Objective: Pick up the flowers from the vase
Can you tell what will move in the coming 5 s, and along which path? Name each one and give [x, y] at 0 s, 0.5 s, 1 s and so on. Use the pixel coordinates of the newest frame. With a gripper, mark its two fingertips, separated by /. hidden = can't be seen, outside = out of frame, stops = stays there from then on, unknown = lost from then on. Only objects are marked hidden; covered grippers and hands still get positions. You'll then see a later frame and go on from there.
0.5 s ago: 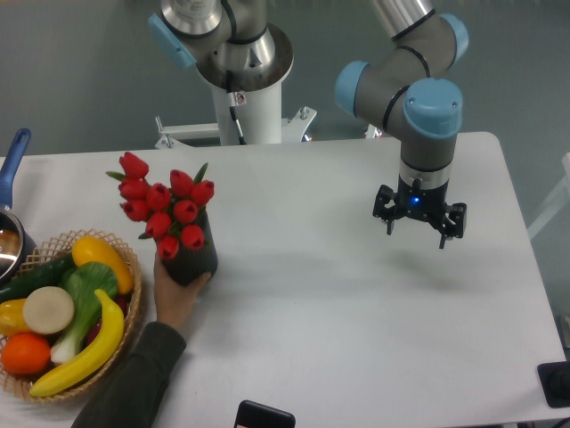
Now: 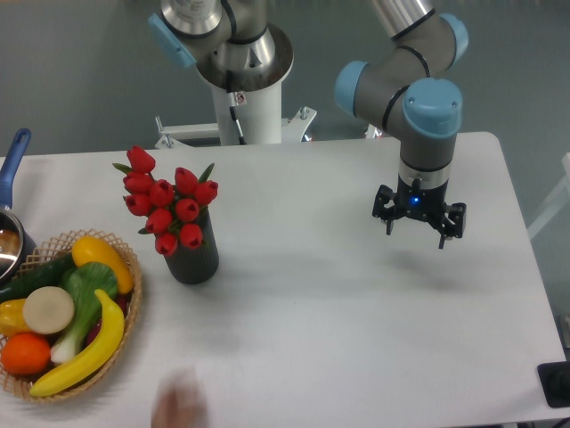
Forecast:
red tulip bouquet: [170, 207] [170, 207] [170, 207] [170, 207] [170, 207] [170, 207] [170, 207] [167, 209] [163, 212] [164, 196] [175, 175]
gripper: [440, 243]/[392, 231] [407, 266]/[360, 249] [358, 284]/[311, 263] [295, 222]/[250, 195] [243, 199]/[202, 169] [216, 220]/[180, 184] [201, 230]/[167, 191] [174, 218]/[173, 218] [176, 220]/[176, 220] [170, 202]/[170, 202] [182, 184]/[182, 184]

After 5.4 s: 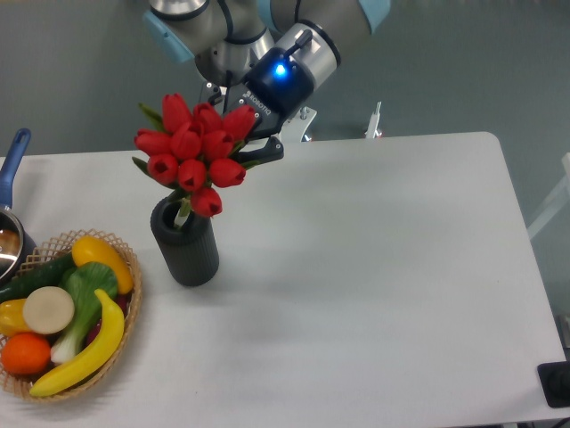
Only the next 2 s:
red tulip bouquet: [194, 156] [235, 128] [322, 146] [406, 186] [418, 241]
gripper: [194, 171]/[194, 171] [228, 146]/[228, 146] [313, 154]/[313, 154] [417, 188]/[417, 188] [417, 229]/[415, 229]

